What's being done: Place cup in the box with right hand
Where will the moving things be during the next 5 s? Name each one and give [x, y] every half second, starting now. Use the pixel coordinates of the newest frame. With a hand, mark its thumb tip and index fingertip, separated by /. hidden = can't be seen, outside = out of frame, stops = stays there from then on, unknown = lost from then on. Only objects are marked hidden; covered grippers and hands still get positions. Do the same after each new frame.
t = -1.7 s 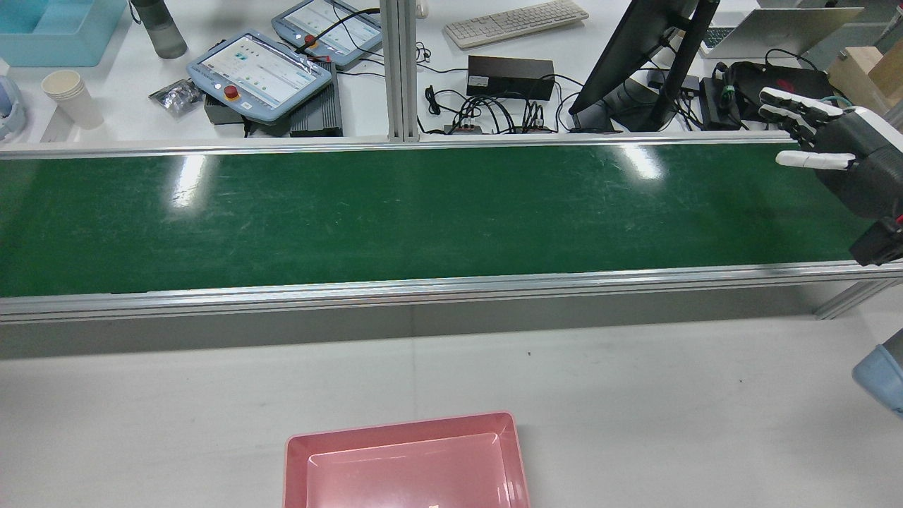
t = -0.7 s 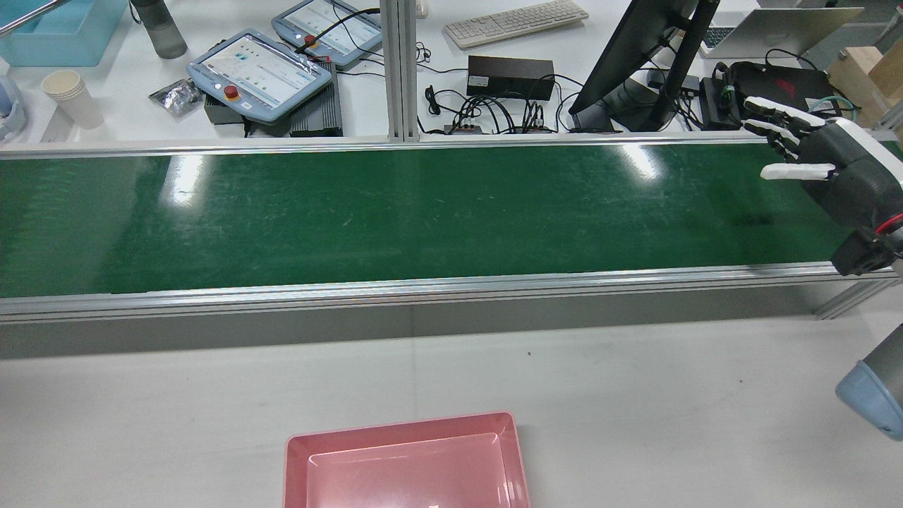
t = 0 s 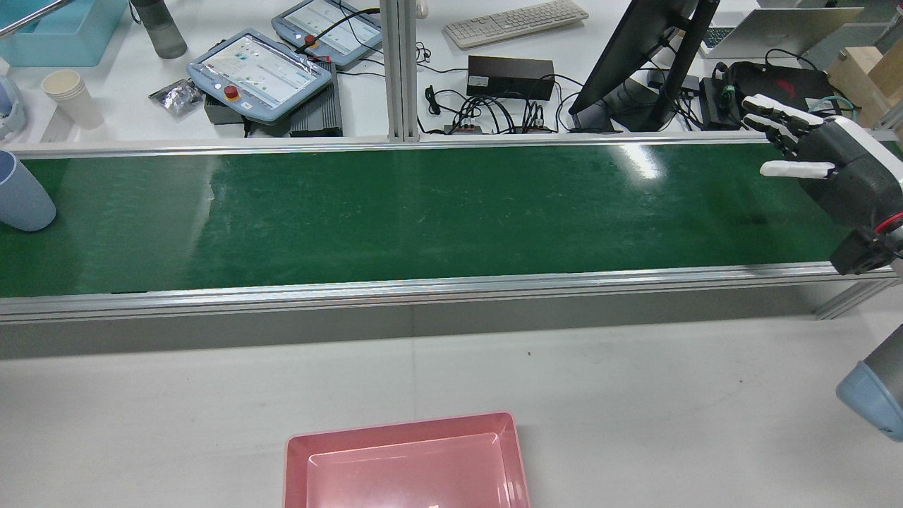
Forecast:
light blue plastic cup: [16, 190] [70, 188] [125, 186] [182, 184] [241, 182] [301, 180] [358, 179] [409, 178] [461, 176] [514, 174] [566, 174]
five-fingered robot hand (right): [762, 168]/[745, 99] [760, 167]/[743, 98] [757, 166]/[742, 98] [752, 165]/[738, 99] [747, 167]/[733, 101] [744, 171]/[729, 102] [735, 172]/[719, 105] [719, 179]/[703, 113] [705, 187]/[690, 122] [695, 190]/[680, 126] [685, 195]/[669, 131]

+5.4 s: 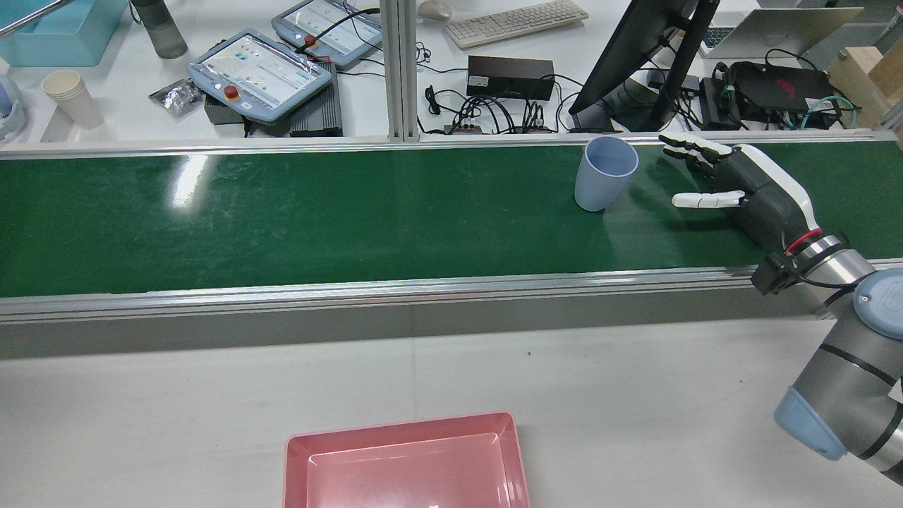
light blue plastic cup: [605, 172] [654, 172] [698, 171] [723, 167] [718, 146] [582, 241] [495, 353] [465, 428] [414, 485] [364, 507] hidden
five-fingered robot hand (right): [673, 200]/[659, 138] [669, 200]/[658, 138] [676, 183]/[662, 134] [702, 168]/[677, 140] [698, 152]/[663, 112] [557, 265]/[520, 213] [471, 393]/[436, 331] [451, 472]/[413, 366] [485, 461]/[431, 313] [585, 334]/[531, 211] [670, 246]/[619, 145]
human hand (left): outside [550, 6]/[552, 17] [552, 7]/[550, 20] [549, 6]/[549, 17] outside outside outside outside outside [453, 8]/[450, 19] [457, 9]/[454, 19]

